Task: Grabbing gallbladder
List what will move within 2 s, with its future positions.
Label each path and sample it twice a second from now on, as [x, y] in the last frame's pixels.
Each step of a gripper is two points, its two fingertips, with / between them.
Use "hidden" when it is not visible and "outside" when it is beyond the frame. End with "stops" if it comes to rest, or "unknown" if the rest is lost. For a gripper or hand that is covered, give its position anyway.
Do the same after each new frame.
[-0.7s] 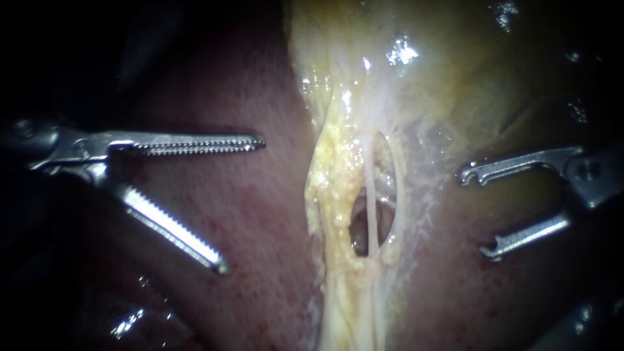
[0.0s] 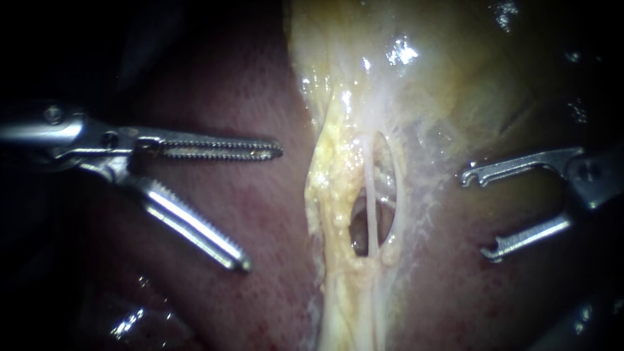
left gripper: [282, 150]/[248, 269] [312, 143]/[291, 250] [318, 148]/[302, 223] [324, 152]/[313, 197] [331, 156]/[325, 171]

